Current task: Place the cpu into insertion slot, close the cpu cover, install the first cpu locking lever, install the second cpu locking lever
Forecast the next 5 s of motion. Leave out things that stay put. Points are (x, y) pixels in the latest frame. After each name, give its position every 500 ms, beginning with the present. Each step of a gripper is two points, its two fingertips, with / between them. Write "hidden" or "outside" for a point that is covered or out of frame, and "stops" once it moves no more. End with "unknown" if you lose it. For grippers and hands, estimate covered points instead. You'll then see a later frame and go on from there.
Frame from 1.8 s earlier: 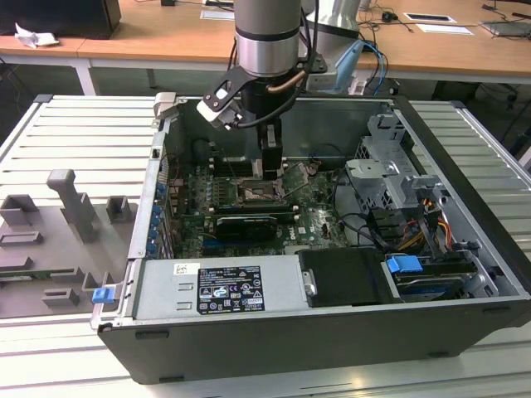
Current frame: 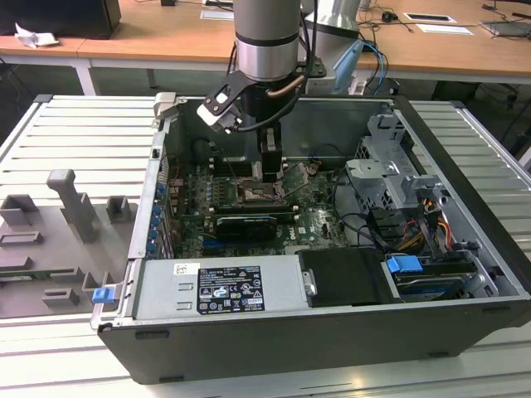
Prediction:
square silver CPU: (266, 172) (266, 174) (265, 175) (265, 177) (265, 178) (263, 180) (262, 181) (261, 182) stops
gripper: (270, 184)/(267, 166) (269, 187)/(267, 169) (269, 187)/(267, 169) (268, 189)/(267, 171) (268, 190)/(267, 172) (267, 190)/(265, 172) (264, 193)/(262, 175) (262, 194)/(260, 176) stops

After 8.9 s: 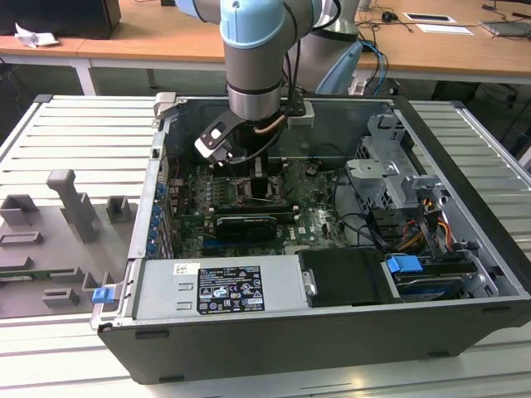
gripper: (259, 202)/(258, 184) (260, 200)/(258, 181) (260, 195)/(259, 181) (259, 190)/(259, 186) (259, 187)/(259, 187) (259, 186)/(259, 186) (259, 185)/(259, 185) (264, 185)/(264, 185) (265, 184)/(265, 184) (266, 177)/(266, 177) (267, 170)/(267, 170)

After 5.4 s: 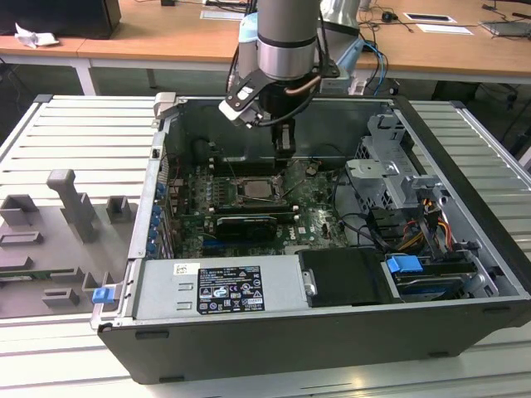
gripper: (279, 170)/(279, 170) (284, 168)/(284, 168) (286, 168)/(286, 168) (290, 168)/(290, 167) (293, 168)/(293, 167) (297, 168)/(297, 167) (298, 168)/(298, 167) (299, 168)/(299, 167) (300, 168)/(300, 167) (302, 167)/(302, 167) (306, 167)/(306, 167)

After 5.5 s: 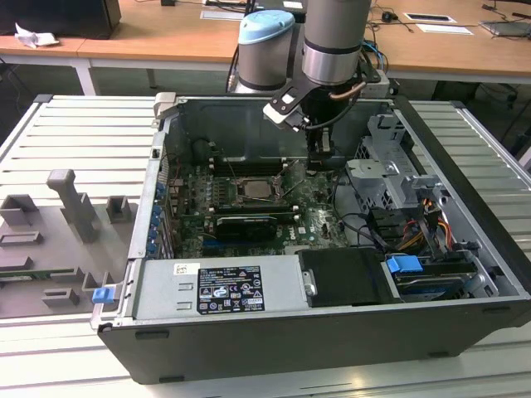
metal CPU socket cover: (292, 178) (291, 178) (290, 177) (289, 177) (289, 177) (287, 176) (284, 175) (281, 175) (277, 175) (271, 179) (265, 183)
gripper: (313, 171)/(313, 171) (311, 174)/(311, 174) (308, 174)/(308, 174) (307, 174)/(307, 174) (306, 174)/(306, 174) (305, 174)/(305, 174) (301, 175)/(301, 174) (296, 175)/(296, 174) (293, 175)/(293, 175) (282, 176)/(282, 176) (275, 179)/(274, 179)

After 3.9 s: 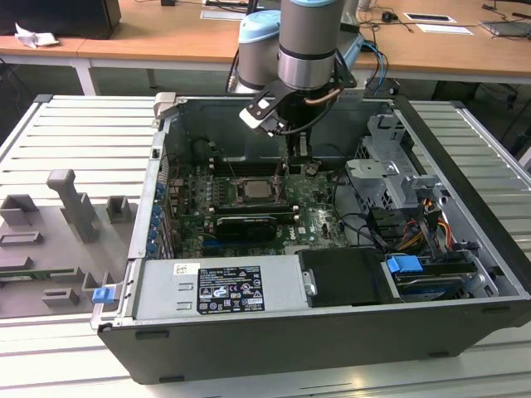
metal CPU socket cover: (278, 174) (272, 178) (267, 182) (261, 187) stops
gripper: (294, 175)/(294, 175) (285, 176)/(285, 175) (277, 178)/(277, 178) (266, 182)/(266, 182) (262, 183)/(262, 182) (260, 183)/(260, 182) (259, 183)/(259, 182) (259, 182)/(259, 182) (259, 181)/(259, 181) (259, 179)/(259, 179) (259, 176)/(259, 176)

